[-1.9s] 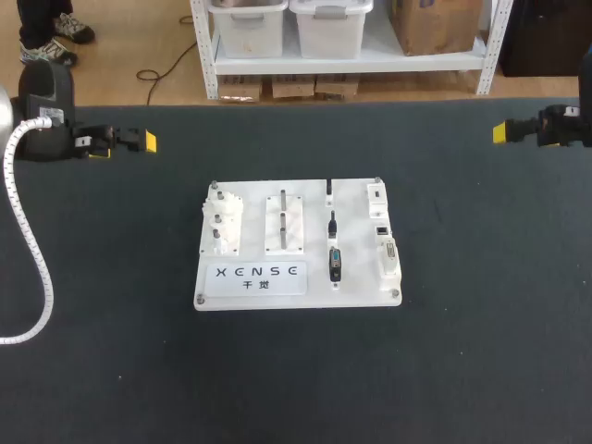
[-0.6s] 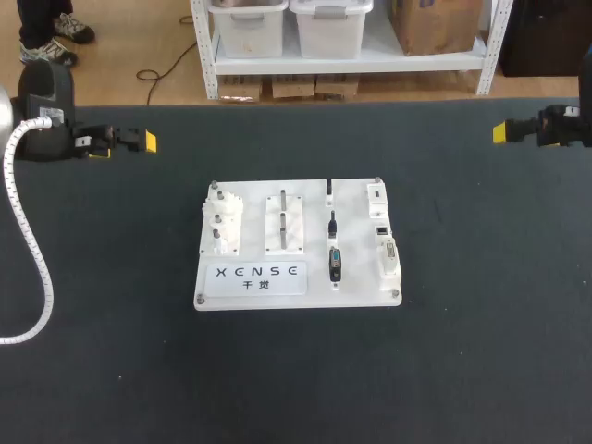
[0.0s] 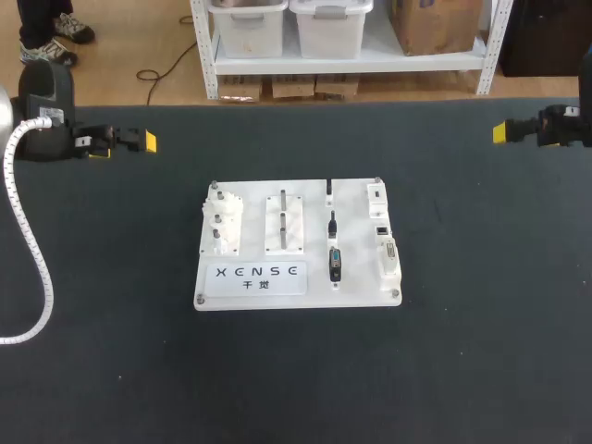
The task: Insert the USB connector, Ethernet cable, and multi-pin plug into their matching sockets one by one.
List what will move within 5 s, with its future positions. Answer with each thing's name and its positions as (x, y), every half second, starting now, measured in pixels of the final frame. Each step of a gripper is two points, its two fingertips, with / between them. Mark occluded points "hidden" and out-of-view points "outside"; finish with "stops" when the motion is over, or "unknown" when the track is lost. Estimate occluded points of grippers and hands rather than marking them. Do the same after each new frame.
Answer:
right gripper: (494, 136)/(541, 143) (494, 136)/(541, 143) (475, 135)/(524, 139) (392, 142)/(450, 142) (338, 175)/(403, 174) (320, 179)/(384, 177) (307, 183)/(368, 181) (311, 185)/(360, 183) (316, 186)/(353, 185) (321, 189)/(345, 189) (325, 184)/(336, 184)

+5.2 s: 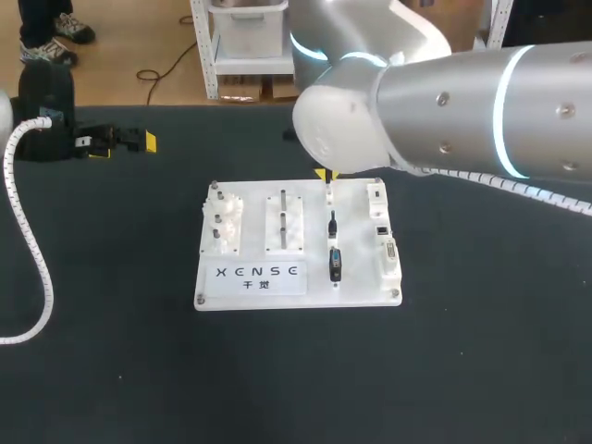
small black USB connector: (328, 178) (359, 179) (379, 183) (379, 186) (378, 186) (379, 186) (378, 186) (378, 188) (377, 188) hidden hidden
right gripper: (326, 180)/(332, 180) (356, 182)/(363, 182) (375, 185)/(382, 185) (375, 189)/(383, 189) (374, 189)/(382, 189) (376, 188)/(383, 188) (375, 188)/(383, 188) (372, 190)/(384, 190) (341, 177)/(405, 176) (320, 216)/(380, 214) (321, 228)/(360, 227)

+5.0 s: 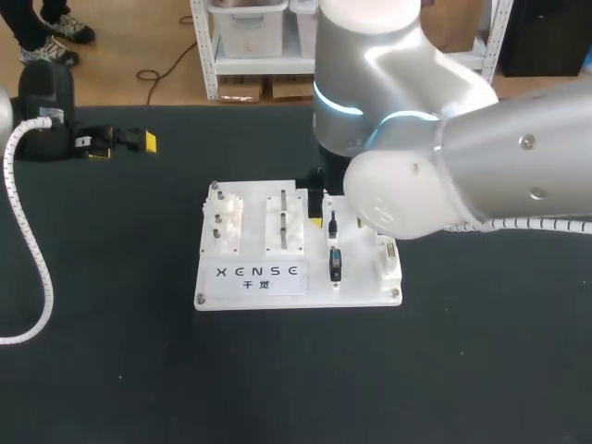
black Ethernet plug: (333, 225) (335, 226) (339, 214) (356, 213) (376, 215) (388, 217) (386, 220) (384, 222) (383, 223) hidden hidden
right gripper: (321, 228)/(360, 227) (328, 231)/(344, 230) (333, 219)/(345, 219) (350, 219)/(362, 218) (370, 222)/(382, 221) (382, 225)/(393, 224) (380, 226)/(392, 225) (375, 222)/(393, 222) (338, 212)/(401, 210) (313, 256)/(376, 252) (320, 270)/(358, 267)

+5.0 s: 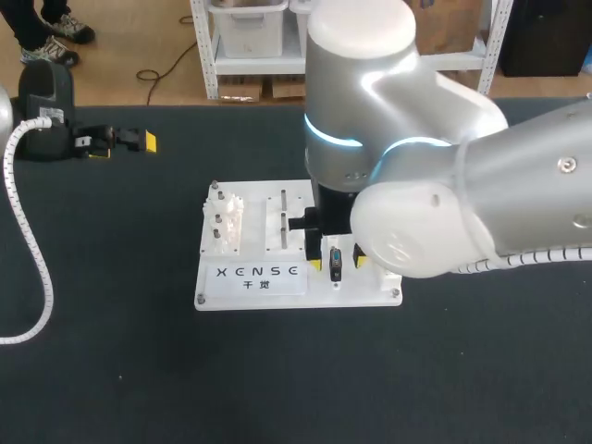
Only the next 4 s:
black and blue multi-pin plug: (335, 265) (335, 265) (337, 265) (353, 244) (372, 232) (394, 232) (395, 239) stops
right gripper: (320, 270)/(358, 267) (328, 271)/(354, 270) (330, 272)/(345, 270) (346, 252)/(360, 250) (364, 240)/(378, 239) (386, 240)/(401, 239) (387, 246)/(402, 245) stops

